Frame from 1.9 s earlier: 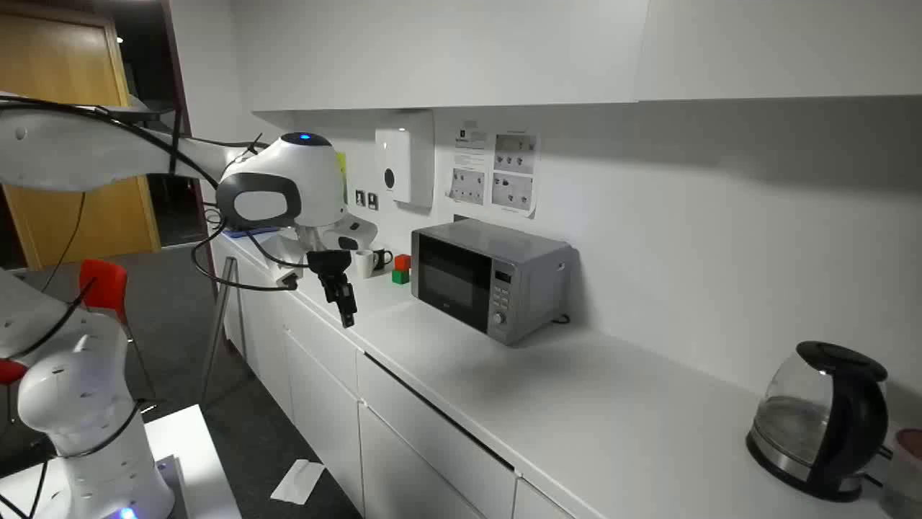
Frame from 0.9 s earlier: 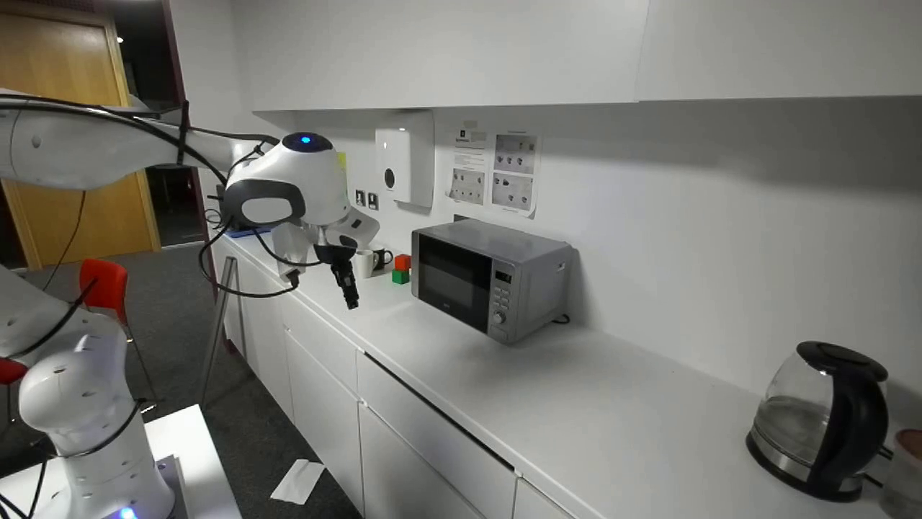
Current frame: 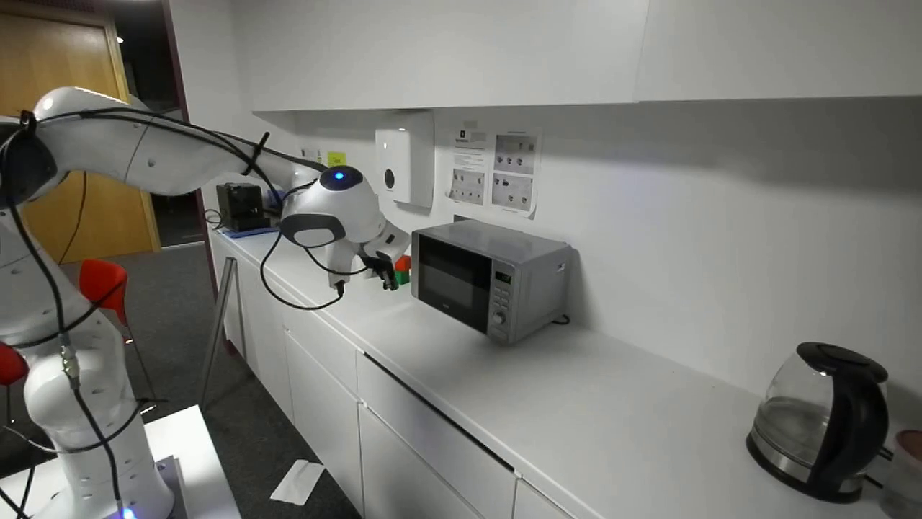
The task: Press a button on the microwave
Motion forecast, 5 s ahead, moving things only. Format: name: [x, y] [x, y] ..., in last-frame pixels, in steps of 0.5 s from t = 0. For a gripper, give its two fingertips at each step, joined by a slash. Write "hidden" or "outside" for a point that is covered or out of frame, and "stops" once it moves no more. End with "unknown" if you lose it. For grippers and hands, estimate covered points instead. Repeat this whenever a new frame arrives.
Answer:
gripper: [396, 288]/[396, 288] [418, 286]/[418, 286] [439, 287]/[439, 286] [461, 295]/[461, 295] [462, 296]/[462, 295] [461, 296]/[461, 296] [461, 296]/[461, 296] [462, 297]/[462, 297] [464, 298]/[464, 298] [475, 300]/[475, 300] [486, 298]/[486, 298]

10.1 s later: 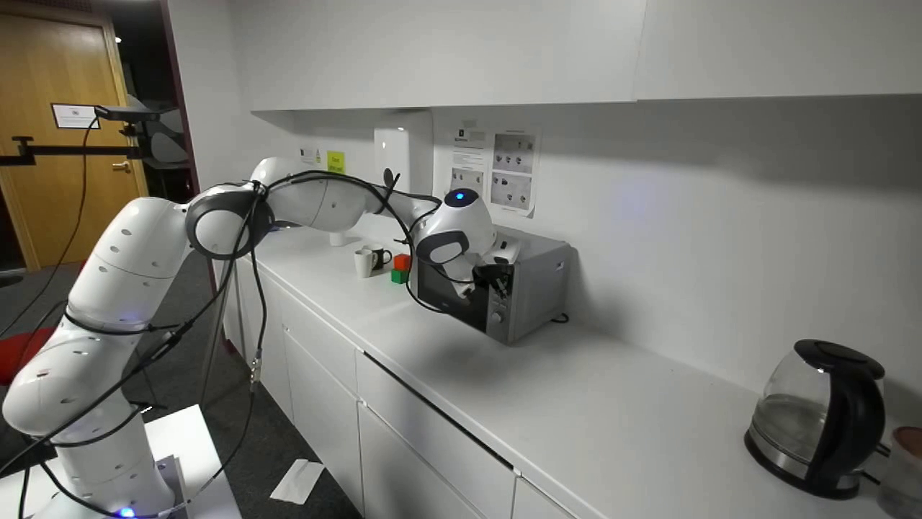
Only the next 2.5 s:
gripper: [503, 297]/[503, 297] [504, 296]/[503, 296] [497, 297]/[497, 297] [475, 304]/[475, 304] [458, 311]/[458, 311] [451, 316]/[447, 309]

